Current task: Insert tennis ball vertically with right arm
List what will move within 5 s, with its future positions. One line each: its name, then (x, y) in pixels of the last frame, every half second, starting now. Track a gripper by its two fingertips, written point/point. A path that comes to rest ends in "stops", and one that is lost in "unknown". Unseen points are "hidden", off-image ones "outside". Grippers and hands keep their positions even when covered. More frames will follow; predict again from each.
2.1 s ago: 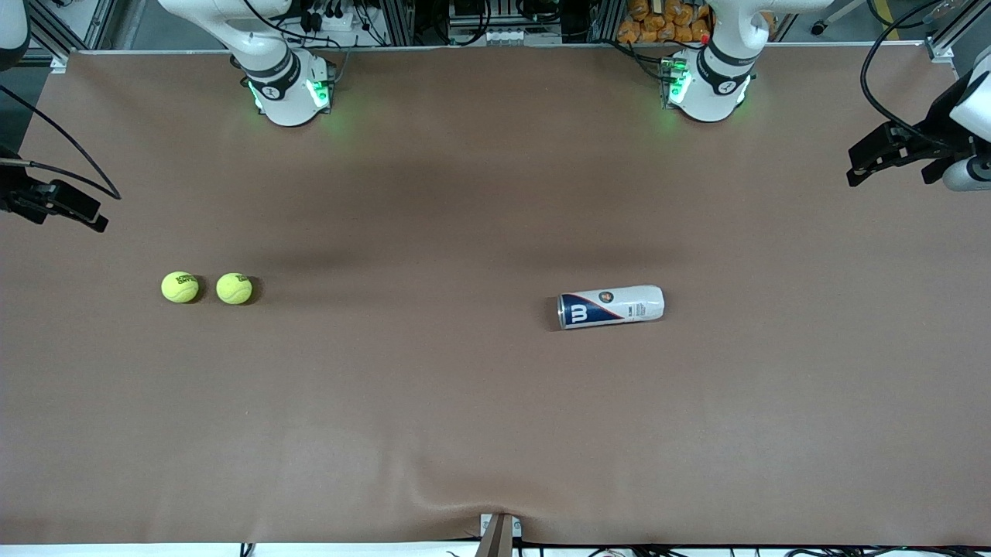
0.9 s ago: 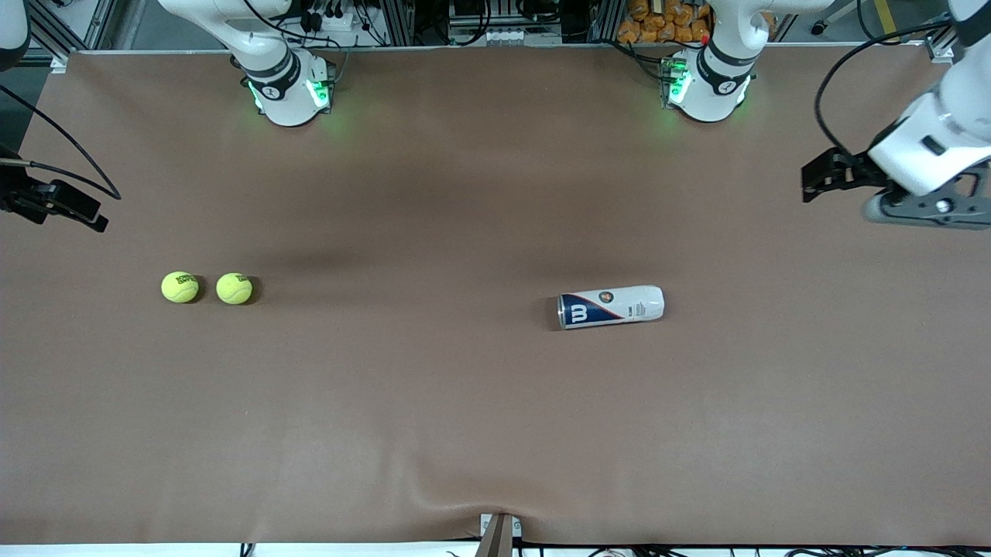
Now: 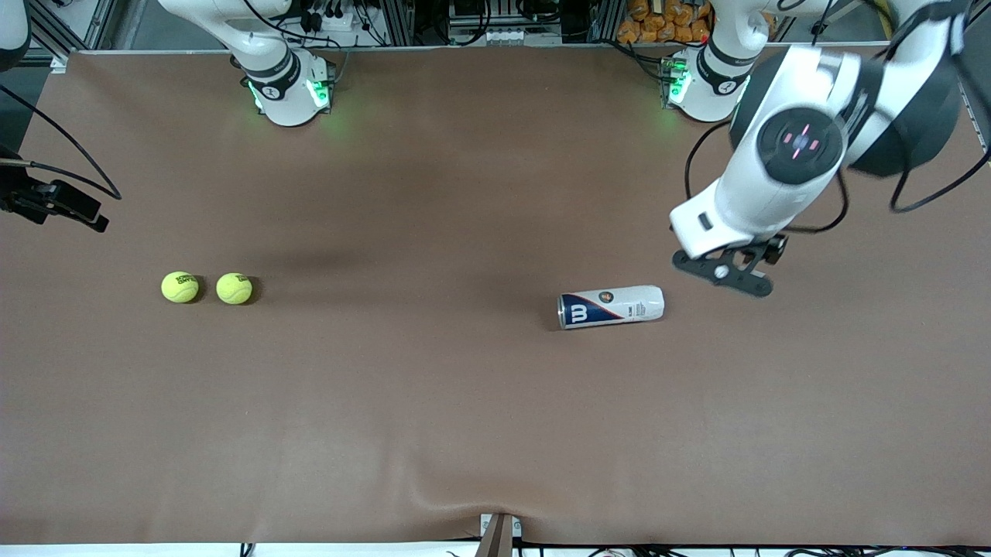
robot's left gripper: (688, 239)/(744, 257) (650, 251)/(694, 277) (649, 268)/(685, 299) (630, 274)/(657, 310) (622, 285)/(642, 321) (624, 286)/(641, 324) (622, 280)/(635, 319) (627, 277)/(639, 316) (636, 277)/(647, 316) stops
robot's right gripper: (47, 219)/(103, 227) (38, 223)/(95, 230) (41, 228)/(98, 236) (60, 236)/(116, 242) (88, 246)/(141, 253) (128, 257)/(176, 261) (169, 263)/(213, 264) (197, 275)/(236, 275) (206, 281)/(245, 281) stops

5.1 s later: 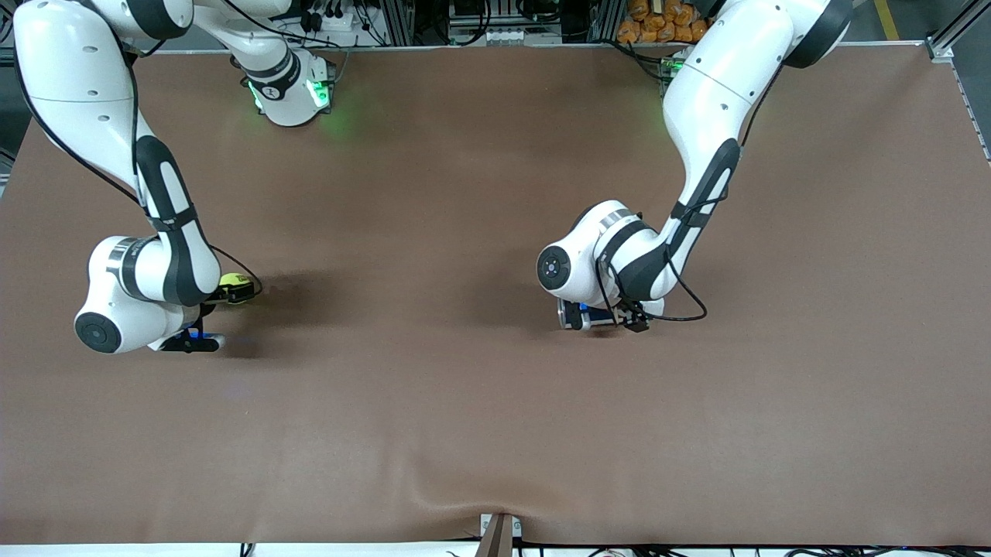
tennis ball can: (612, 306) (612, 306) (612, 306) (612, 306) (612, 306) (612, 306) (612, 306) (610, 308) (592, 312) (543, 316) (486, 317)
yellow tennis ball: (234, 288) (237, 288) (240, 288) (215, 286) (169, 283) (119, 274) (99, 262) stops
robot's left gripper: (638, 279)/(649, 317) (637, 284)/(648, 321) (636, 284)/(646, 322) (635, 284)/(646, 322) (636, 287)/(646, 320) (636, 287)/(646, 320) (637, 288)/(646, 320) (637, 289)/(646, 320) (621, 293)/(629, 325) (570, 302)/(579, 333) (502, 312)/(515, 342)
robot's right gripper: (212, 285)/(250, 285) (215, 289)/(252, 289) (224, 289)/(251, 289) (206, 288)/(234, 287) (161, 284)/(194, 283) (105, 278)/(142, 280) (83, 262)/(122, 267) stops

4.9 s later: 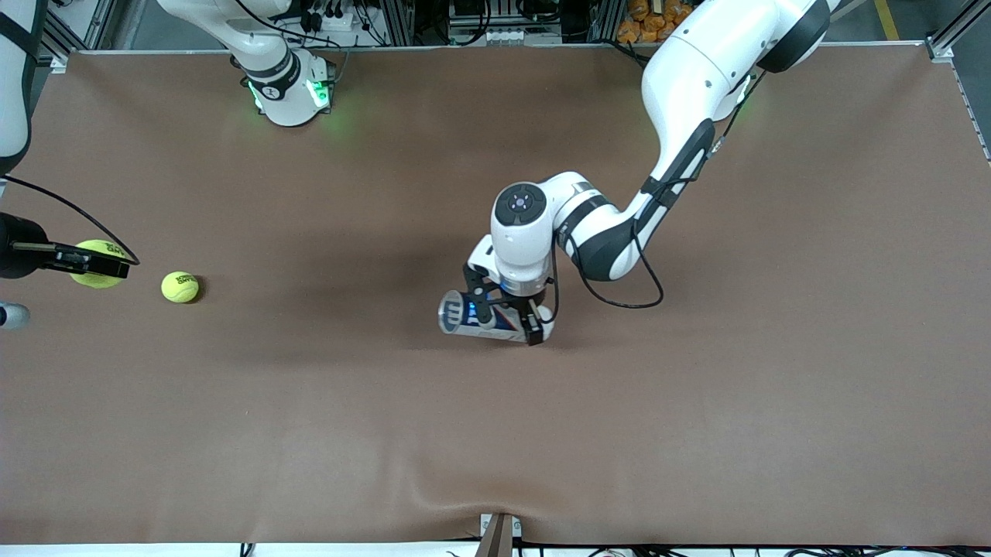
tennis ball can: (495, 317) (454, 316) (437, 314) (432, 311) stops
yellow tennis ball: (98, 263) (98, 263) (113, 268) (137, 277) (162, 285) (250, 297) (338, 310) hidden hidden hidden (430, 320)
robot's left gripper: (517, 310)/(529, 341) (465, 312)/(482, 342) (433, 311)/(452, 339) stops
robot's right gripper: (86, 265)/(124, 271) (86, 265)/(125, 271) (87, 265)/(125, 271) (95, 268)/(133, 274) (149, 284)/(186, 296) (232, 300)/(264, 319) (328, 303)/(354, 327) (388, 290)/(413, 314) (406, 287)/(430, 310) (405, 284)/(438, 318) (377, 281)/(415, 312)

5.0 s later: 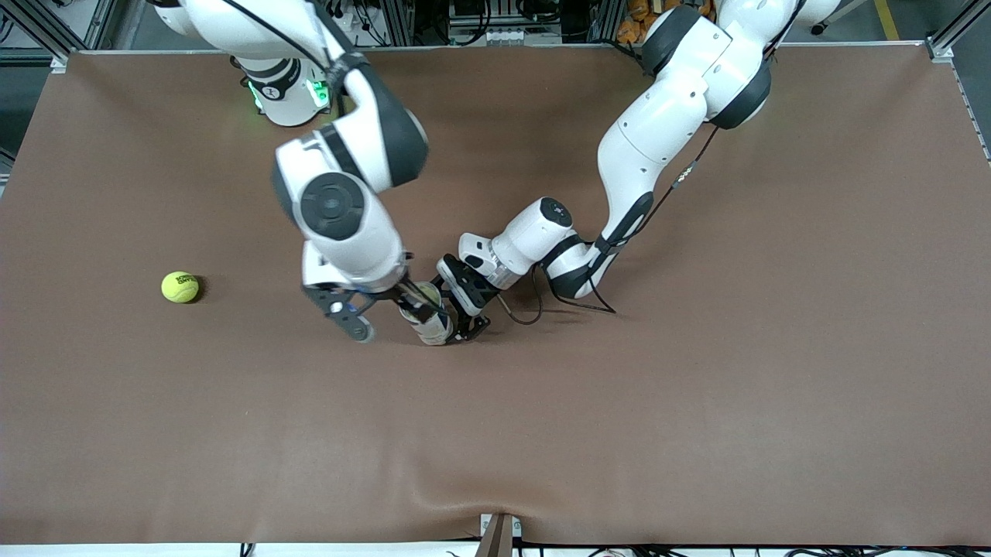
yellow tennis ball: (180, 286) hidden (180, 286) (180, 286) (180, 286) (180, 286) (177, 287) (175, 288) (146, 299) (160, 300) (239, 297)
robot's right gripper: (385, 282)/(421, 314) (262, 267)/(309, 291) (147, 269)/(199, 279) (111, 290)/(159, 293) (128, 296)/(172, 294) (151, 297)/(191, 295) (158, 283)/(197, 282) (164, 283)/(191, 281) (122, 301)/(154, 297) (130, 294)/(162, 299) (242, 277)/(274, 291)

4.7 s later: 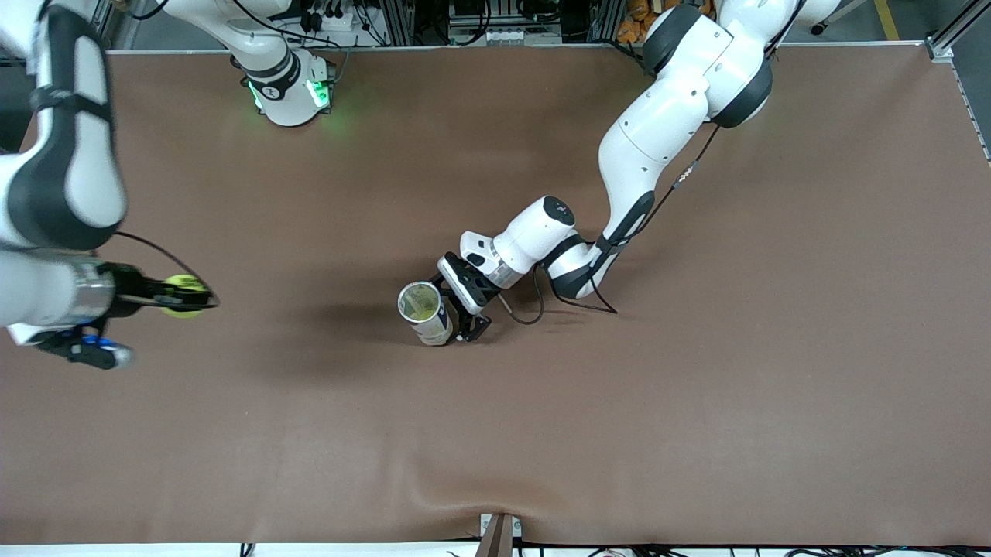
yellow tennis ball: (184, 296) (287, 298) (391, 301) (416, 306) (419, 312) stops
robot's left gripper: (425, 308)/(447, 342) (424, 307)/(447, 341) (424, 305)/(446, 339) (423, 305)/(445, 339) (423, 305)/(446, 339) (424, 305)/(446, 339) (426, 304)/(448, 338) (426, 304)/(448, 338) (433, 302)/(455, 337) (428, 288)/(452, 323) (428, 282)/(453, 318)
robot's right gripper: (175, 287)/(207, 297) (284, 275)/(315, 292) (388, 276)/(415, 296) (405, 286)/(431, 307) (396, 283)/(433, 312) (369, 289)/(407, 318) (220, 268)/(268, 291) (79, 261)/(132, 277) (44, 259)/(99, 271) (44, 257)/(100, 268) (57, 261)/(112, 268)

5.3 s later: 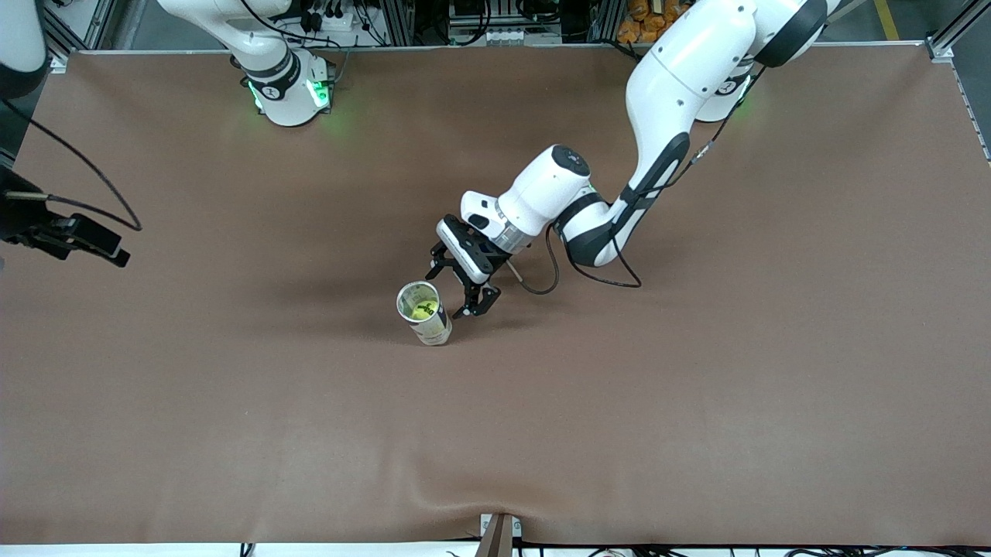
robot's left gripper: (428, 281)/(453, 317) (427, 270)/(455, 306) (435, 262)/(470, 296) (462, 250)/(506, 281) (558, 264)/(615, 286) (675, 264)/(739, 272) (746, 219)/(811, 218) (797, 211)/(863, 204) (838, 203)/(906, 195) (843, 184)/(912, 178) (839, 180)/(908, 175)
robot's right gripper: (70, 255)/(124, 261) (58, 257)/(116, 263) (39, 235)/(98, 242) (28, 207)/(85, 216) (37, 191)/(97, 197) (32, 177)/(91, 184) stops

